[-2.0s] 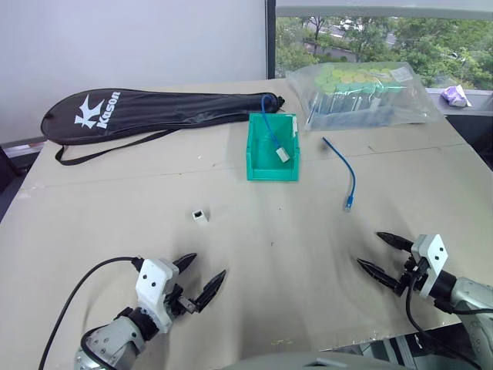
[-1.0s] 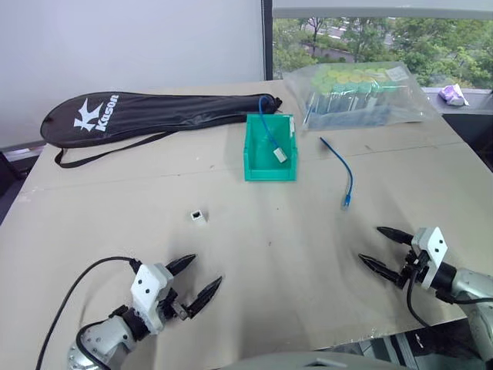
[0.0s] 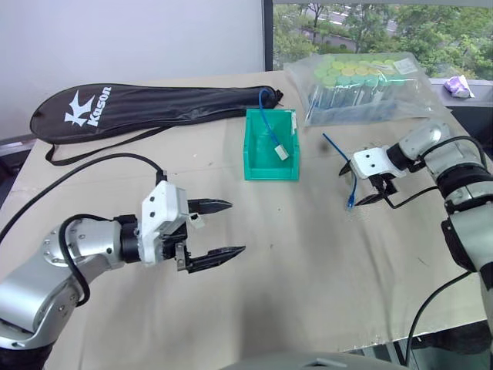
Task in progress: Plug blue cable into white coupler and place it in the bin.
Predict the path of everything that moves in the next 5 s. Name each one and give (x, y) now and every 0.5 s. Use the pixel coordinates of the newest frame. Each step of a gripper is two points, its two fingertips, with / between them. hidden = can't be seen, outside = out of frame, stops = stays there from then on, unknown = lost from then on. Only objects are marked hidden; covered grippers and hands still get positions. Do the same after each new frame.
blue network cable: (347, 169) (350, 170) (364, 174) (330, 196) (308, 211) (311, 212) (310, 210) (304, 197) (317, 187) (328, 182) (339, 179)
left gripper: (233, 205)/(246, 247) (233, 208)/(248, 251) (233, 208)/(248, 251) (216, 207)/(234, 245) (203, 208)/(216, 245) (246, 203)/(252, 238) (257, 205)/(264, 233) (261, 210)/(265, 217) (283, 206)/(287, 210) (294, 208)/(296, 211) (285, 205)/(291, 220)
right gripper: (339, 175)/(354, 205) (340, 186)/(356, 207) (339, 193)/(341, 198) (297, 209)/(298, 215) (268, 207)/(266, 226) (323, 220)/(312, 244) (325, 227)/(312, 252) (327, 227)/(311, 261) (312, 218)/(300, 242) (301, 199)/(294, 219) (303, 198)/(298, 210)

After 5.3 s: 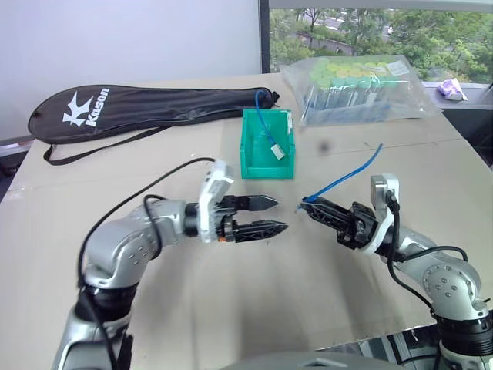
blue network cable: (346, 177) (375, 164) (372, 164) (368, 165) (361, 164) (336, 160) (317, 160) (304, 169) (293, 174) (297, 169) (287, 152)
white coupler: hidden (198, 217) (198, 217) (197, 216) (217, 212) (255, 210) (270, 213) (273, 223) (274, 230) (273, 227) (268, 208)
left gripper: (279, 203)/(289, 225) (196, 209)/(225, 216) (174, 219)/(205, 219) (185, 213)/(206, 212) (213, 208)/(226, 210) (256, 206)/(263, 216) (272, 209)/(276, 222) (275, 218)/(278, 231) (276, 224)/(279, 237) (260, 219)/(265, 248) (244, 214)/(256, 244)
right gripper: (303, 198)/(300, 205) (330, 181)/(325, 187) (327, 180)/(322, 186) (322, 181)/(318, 187) (314, 182)/(309, 189) (290, 190)/(288, 199) (274, 199)/(273, 209) (273, 211)/(273, 220) (273, 219)/(273, 227) (273, 212)/(271, 221) (291, 202)/(285, 215)

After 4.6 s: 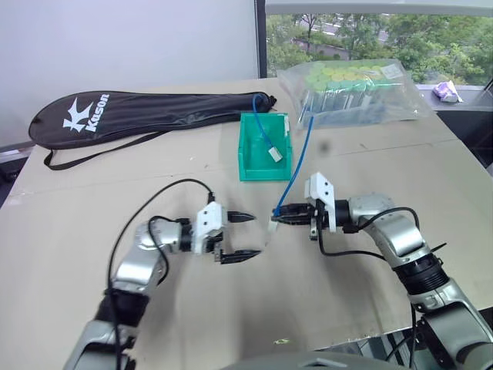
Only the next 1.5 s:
blue network cable: (298, 168) (284, 148) (270, 128) (259, 113)
white coupler: (273, 226) (267, 203) (261, 181) (257, 163)
left gripper: (257, 217)/(262, 251) (240, 213)/(254, 242) (224, 209)/(246, 233) (211, 205)/(240, 226)
right gripper: (273, 210)/(271, 219) (295, 200)/(288, 215) (318, 189)/(306, 210) (336, 180)/(320, 207)

